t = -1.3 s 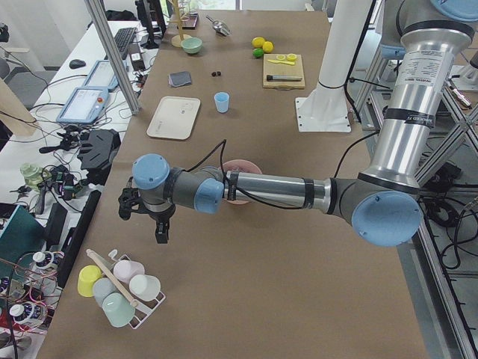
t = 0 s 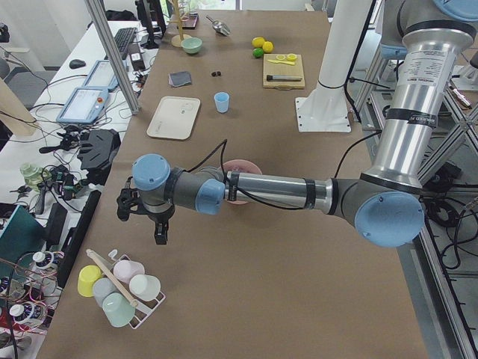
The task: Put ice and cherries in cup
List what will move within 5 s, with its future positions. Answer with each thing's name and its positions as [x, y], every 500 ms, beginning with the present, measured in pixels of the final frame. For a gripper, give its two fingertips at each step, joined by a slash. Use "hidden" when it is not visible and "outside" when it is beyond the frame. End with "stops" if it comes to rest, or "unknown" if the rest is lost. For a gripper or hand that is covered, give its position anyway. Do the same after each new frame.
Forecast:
robot's left gripper: [164, 239]/[166, 213] [162, 237]/[165, 211] [161, 236]/[164, 210] [160, 228]/[164, 202] [162, 194]/[170, 170] [175, 164]/[181, 144] [191, 156]/[204, 140] [206, 168]/[221, 154] [218, 177]/[236, 167] [221, 181]/[240, 174] [226, 183]/[246, 177]
robot's right gripper: [223, 3]/outside [221, 9]/[218, 2] [216, 31]/[214, 23] [215, 44]/[213, 36] [212, 34]/[211, 26] [211, 20]/[210, 12] [213, 15]/[213, 7] [216, 14]/[216, 6] stops

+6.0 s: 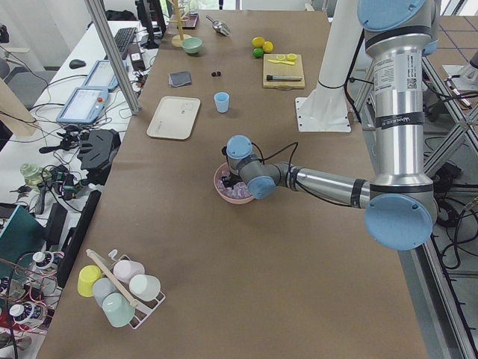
clear ice cube: [228, 185] [227, 184] [224, 178] [218, 161] [208, 128] [200, 98] [207, 84] [210, 86] [213, 88] [214, 90] hidden
robot's left gripper: [232, 188]/[248, 184] [236, 188]/[244, 186] [237, 183]/[243, 181] [226, 166]/[232, 164] [211, 128]/[216, 125] [207, 100]/[212, 97] [212, 87]/[217, 84] [217, 89]/[221, 87] [217, 92]/[221, 90] [217, 92]/[221, 90] [213, 89]/[224, 84]
robot's right gripper: [221, 11]/[222, 2] [221, 11]/[222, 2] [220, 11]/[221, 2] [220, 11]/[221, 2] [221, 12]/[222, 3] [223, 16]/[223, 7] [224, 19]/[225, 11] stops

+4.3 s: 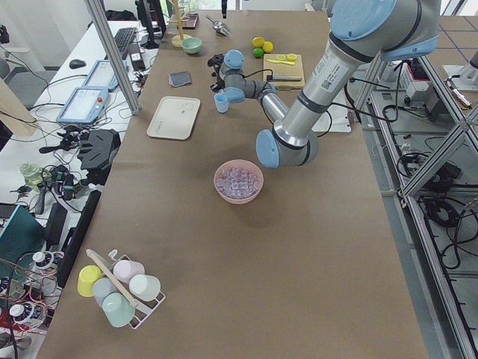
robot's left gripper: [216, 92]/[221, 90] [215, 91]/[223, 87] [210, 94]/[224, 86] [207, 114]/[224, 107] [204, 140]/[223, 136] [208, 161]/[229, 158] [213, 175]/[233, 171] [219, 178]/[239, 175] [224, 185]/[243, 181] [227, 185]/[240, 183] [228, 183]/[237, 181]

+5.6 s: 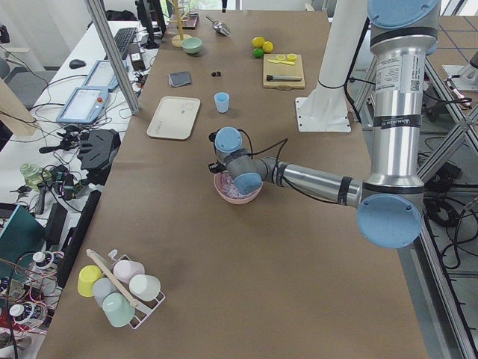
clear ice cube: [212, 170] [207, 141] [201, 112] [212, 95] [215, 93] [215, 94] [216, 94] hidden hidden hidden hidden
robot's left gripper: [222, 173]/[231, 170] [208, 142]/[217, 138] [208, 114]/[216, 111] [216, 97]/[223, 94] [219, 93]/[226, 90] [218, 96]/[224, 93] [216, 97]/[222, 94] [212, 96]/[225, 90] [197, 98]/[212, 91] [176, 118]/[192, 108] [169, 141]/[186, 126]
robot's right gripper: [224, 14]/[224, 5] [225, 16]/[225, 7] [226, 17]/[226, 8] [227, 18]/[227, 10] [227, 18]/[227, 10] [227, 18]/[228, 11] [227, 18]/[228, 11] [227, 18]/[227, 10] [226, 18]/[225, 10] [220, 17]/[220, 9] [218, 30]/[214, 22]

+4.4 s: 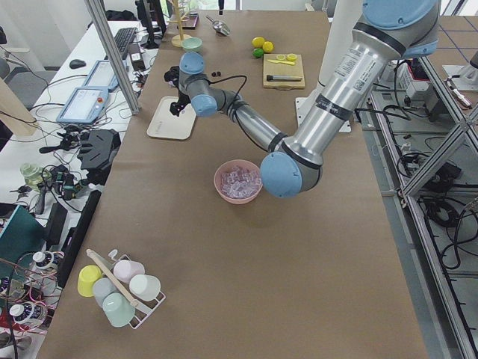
pair of dark cherries: [216, 73] [216, 73] [216, 73] [216, 73] [216, 73] [216, 73] [216, 74] [217, 74] [217, 74] [214, 72] [208, 66]
robot's left gripper: [177, 116]/[194, 106] [170, 139]/[187, 125] [161, 156]/[180, 140] [158, 163]/[177, 147] [158, 164]/[177, 148] [157, 165]/[176, 149] [157, 164]/[176, 148] [157, 164]/[176, 148] [159, 168]/[178, 152] [162, 172]/[181, 156] [163, 174]/[182, 158]
robot's right gripper: [221, 17]/[220, 9] [218, 28]/[215, 20] [219, 48]/[215, 39] [218, 65]/[214, 56] [222, 74]/[219, 66] [222, 77]/[219, 68] [222, 78]/[219, 69] [221, 78]/[219, 70] [220, 77]/[219, 73] [218, 75]/[218, 73] [210, 63]/[210, 62]

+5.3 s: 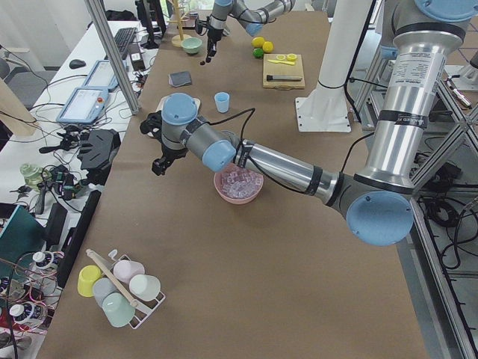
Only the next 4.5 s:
pair of dark cherries: [205, 62] [212, 76] [218, 83] [225, 89] hidden hidden hidden hidden hidden hidden
robot's left gripper: [162, 173]/[181, 157] [161, 172]/[180, 156] [160, 173]/[180, 157] [158, 172]/[178, 157] [157, 171]/[177, 156] [155, 184]/[173, 166] [159, 194]/[169, 171] [152, 195]/[161, 172] [148, 193]/[155, 169] [152, 207]/[156, 183]
robot's right gripper: [208, 63]/[208, 62] [214, 75]/[214, 74] [222, 87]/[222, 86] [227, 93]/[225, 90] [226, 89]/[222, 82] [207, 58]/[205, 50] [204, 22]/[202, 14] [212, 6]/outside outside outside

